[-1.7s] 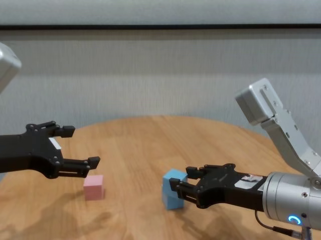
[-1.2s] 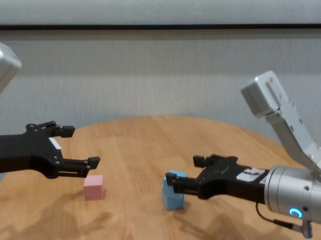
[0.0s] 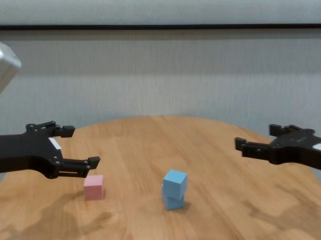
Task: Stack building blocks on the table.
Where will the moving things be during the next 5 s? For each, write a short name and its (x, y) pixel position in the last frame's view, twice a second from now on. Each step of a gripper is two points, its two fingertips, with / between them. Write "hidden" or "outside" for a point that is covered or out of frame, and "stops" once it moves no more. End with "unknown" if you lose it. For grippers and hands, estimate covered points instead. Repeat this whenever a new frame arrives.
robot's left gripper: (75, 124)/(98, 153) (76, 125)/(99, 153) (78, 129)/(100, 156) (79, 135)/(100, 161) (80, 143)/(102, 168) (80, 149)/(104, 173) (82, 156)/(106, 179) (83, 161)/(107, 183) (85, 161)/(110, 183) (86, 164)/(111, 184) (88, 164)/(112, 185)
robot's right gripper: (234, 140)/(266, 130) (247, 143)/(279, 133) (246, 143)/(277, 133) stops

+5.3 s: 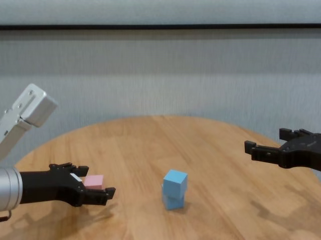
pink cube block: (94, 187) (94, 187) (94, 187) (95, 188) (98, 189) (98, 179) (109, 148) (129, 139) (150, 142) (164, 148) (173, 153)
robot's left gripper: (88, 165)/(113, 185) (88, 166)/(113, 186) (89, 168)/(114, 187) (93, 171)/(115, 188) (97, 172)/(112, 185) (97, 159)/(110, 171) (109, 130)/(121, 145) (135, 119)/(147, 137) (156, 124)/(167, 142) (170, 129)/(182, 146) (176, 135)/(189, 152)

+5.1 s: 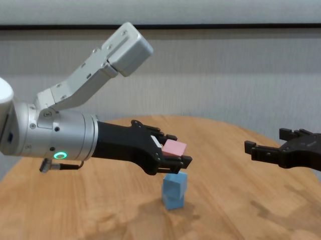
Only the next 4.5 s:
pink cube block: (174, 154) (174, 157) (175, 159) (176, 161) (177, 162) (178, 163) (178, 165) stops
robot's left gripper: (177, 135)/(189, 153) (177, 138)/(190, 155) (178, 141)/(191, 157) (180, 143)/(192, 159) (181, 144)/(193, 160) (181, 144)/(193, 160) (180, 142)/(195, 161) (177, 137)/(196, 162) (168, 122)/(190, 149) (144, 106)/(167, 133)

